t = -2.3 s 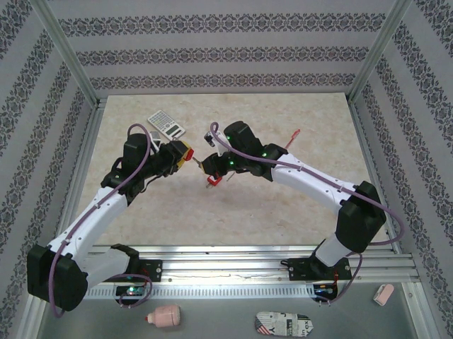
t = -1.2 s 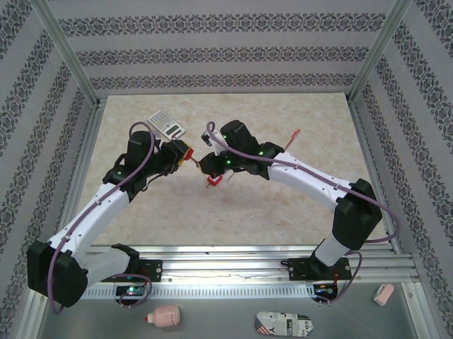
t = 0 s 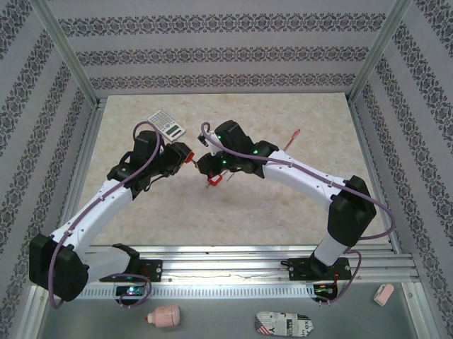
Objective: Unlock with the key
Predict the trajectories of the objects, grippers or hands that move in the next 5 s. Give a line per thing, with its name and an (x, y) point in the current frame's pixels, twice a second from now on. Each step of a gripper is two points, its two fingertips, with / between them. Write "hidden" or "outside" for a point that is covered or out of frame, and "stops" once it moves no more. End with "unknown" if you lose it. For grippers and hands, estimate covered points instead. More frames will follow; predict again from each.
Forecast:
red padlock: (185, 153) (185, 151) (188, 150) (191, 150) (194, 148) (196, 146) (199, 140) (201, 132) (198, 133) (195, 129) (192, 117)
key with ring: (196, 164) (196, 163) (197, 161) (200, 160) (203, 159) (205, 157) (208, 151) (210, 145) (209, 147) (207, 142) (206, 131)
robot's left gripper: (186, 158)/(190, 152) (187, 155)/(191, 149) (189, 156)/(192, 150) (193, 154)/(197, 149) (197, 153)/(201, 147) (201, 153)/(205, 148) (202, 148)/(205, 143) (205, 140)/(207, 137) (203, 139)/(205, 137) (199, 139)/(201, 138) (197, 123)/(199, 123)
robot's right gripper: (198, 167)/(198, 167) (198, 166)/(198, 165) (199, 164)/(199, 164) (202, 159)/(203, 159) (206, 158)/(206, 158) (207, 156)/(207, 156) (207, 152)/(208, 152) (210, 145)/(211, 145) (209, 145)/(210, 145) (206, 144)/(207, 144) (205, 129)/(205, 129)

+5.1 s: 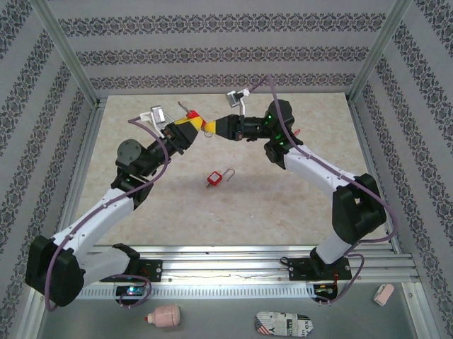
red padlock: (191, 114) (199, 121) (207, 127) (204, 145) (205, 155) (206, 156) (207, 156) (207, 156) (208, 154) (211, 153) (213, 152)
key with ring: (205, 129) (211, 137) (217, 145) (212, 157) hidden hidden hidden hidden hidden hidden hidden
robot's left gripper: (198, 119)/(201, 121) (207, 103)/(209, 105) (212, 128)/(213, 134) (204, 146)/(210, 151) (202, 158)/(208, 163) (202, 159)/(209, 164) (204, 160)/(210, 165) (204, 159)/(211, 164) (204, 161)/(210, 166) (206, 161)/(212, 166) (206, 156)/(213, 161)
robot's right gripper: (207, 126)/(207, 126) (216, 110)/(216, 110) (239, 93)/(239, 100) (245, 105)/(249, 108) (212, 134)/(220, 133) (209, 140)/(218, 138) (212, 142)/(220, 140) (207, 151)/(214, 149) (208, 152)/(209, 152) (213, 150)/(213, 150) (217, 144)/(218, 144)

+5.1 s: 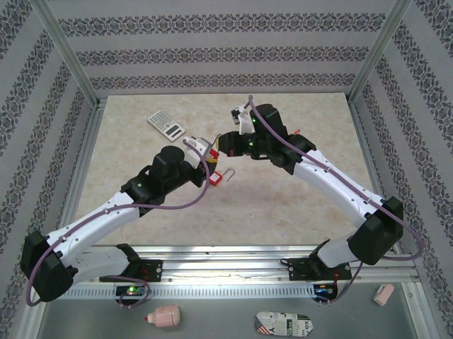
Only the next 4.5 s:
red padlock: (214, 152) (205, 164) (196, 177) (189, 185) (185, 188) (183, 185) stops
robot's left gripper: (206, 155)/(213, 160) (195, 159)/(202, 163) (189, 175)/(196, 179) (183, 188)/(189, 191) (178, 189)/(185, 191) (166, 180)/(188, 188) (144, 145)/(172, 146) (123, 171)/(149, 167) (126, 168)/(151, 166) (130, 155)/(155, 154)
robot's right gripper: (218, 143)/(218, 143) (227, 126)/(238, 130) (242, 130)/(261, 134) (245, 132)/(264, 135) (244, 133)/(264, 135) (252, 137)/(271, 139) (284, 159)/(308, 163) (299, 170)/(324, 174) (294, 162)/(319, 163) (301, 151)/(326, 154)

